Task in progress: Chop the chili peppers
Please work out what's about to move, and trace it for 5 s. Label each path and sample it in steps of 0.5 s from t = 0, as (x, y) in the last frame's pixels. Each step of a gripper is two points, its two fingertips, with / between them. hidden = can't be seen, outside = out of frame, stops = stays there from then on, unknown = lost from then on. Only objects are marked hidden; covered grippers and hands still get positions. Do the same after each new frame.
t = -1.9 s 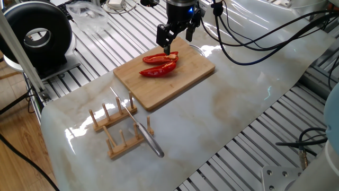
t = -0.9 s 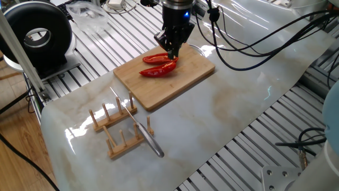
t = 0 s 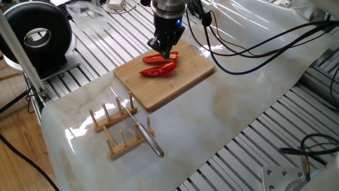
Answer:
gripper: (165, 58)/(165, 58) (162, 59)/(162, 59) (163, 61)/(164, 61) (172, 60)/(173, 60) (169, 61)/(170, 61) (154, 64)/(155, 64) (142, 76)/(143, 76) (138, 81)/(144, 77) (131, 85)/(137, 81) (128, 98)/(134, 94) (125, 104)/(133, 99)

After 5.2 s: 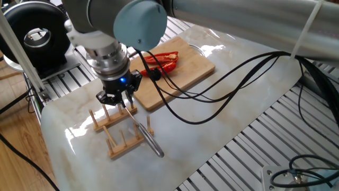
gripper: (125, 106)/(132, 101) (125, 110)/(132, 104) (126, 111)/(132, 106) (127, 111)/(134, 106) (128, 113)/(133, 108) (129, 114)/(134, 110) (130, 116)/(135, 112) (131, 117)/(137, 113) (132, 118)/(137, 114) stops

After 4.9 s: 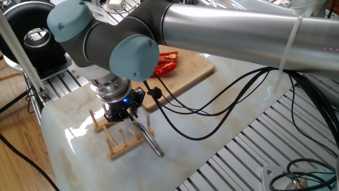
steel cleaver knife: (136, 123) (136, 123) (136, 123) (136, 123) (136, 123) (136, 123) (136, 123) (137, 123) (136, 121) (135, 117) (131, 100)
gripper: (133, 120)/(138, 116) (133, 120)/(138, 116) (134, 120)/(138, 117) (134, 120)/(138, 117) (134, 120)/(138, 117) (135, 120)/(139, 117) (135, 122)/(139, 119) (136, 123)/(140, 120) (137, 121)/(138, 121) (137, 119)/(137, 119) (133, 108)/(134, 107)

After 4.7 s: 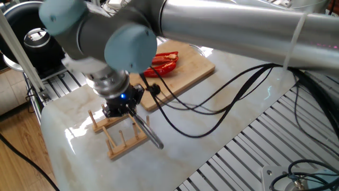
steel cleaver knife: (134, 116) (130, 90) (126, 69) (135, 55) (141, 49) (141, 53) (141, 57) (142, 55) (147, 46) (151, 40) (153, 37)
gripper: (135, 115)/(135, 115) (132, 96)/(132, 96) (133, 67)/(133, 67) (144, 52)/(144, 52) (151, 50)/(151, 50) (150, 51)/(150, 51) (152, 55)/(152, 55) (150, 56)/(150, 56) (156, 45)/(156, 45) (158, 42)/(158, 42) (159, 39)/(159, 39)

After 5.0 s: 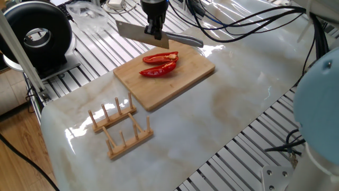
steel cleaver knife: (153, 37) (152, 40) (151, 44) (149, 47) (146, 50) (143, 53) (143, 53) (145, 53) (144, 55) stops
gripper: (159, 39)/(159, 39) (163, 41)/(163, 41) (159, 46)/(159, 46) (153, 52)/(153, 52) (149, 56)/(149, 56) (146, 57)/(146, 57) (147, 57)/(147, 57) (148, 57)/(148, 56) (147, 58)/(147, 58) stops

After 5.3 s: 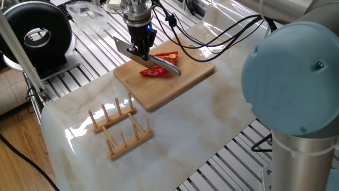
steel cleaver knife: (144, 57) (145, 56) (146, 56) (148, 56) (149, 56) (149, 55) (150, 53) (150, 51) (152, 49) (157, 51) (159, 51)
gripper: (146, 60)/(146, 60) (148, 59)/(148, 59) (149, 59)/(149, 59) (150, 59)/(151, 59) (152, 59)/(152, 58) (149, 60)/(149, 59) (147, 59)/(147, 59) (151, 56)/(151, 55) (159, 50)/(159, 50) (163, 50)/(163, 50) (166, 55)/(166, 55)

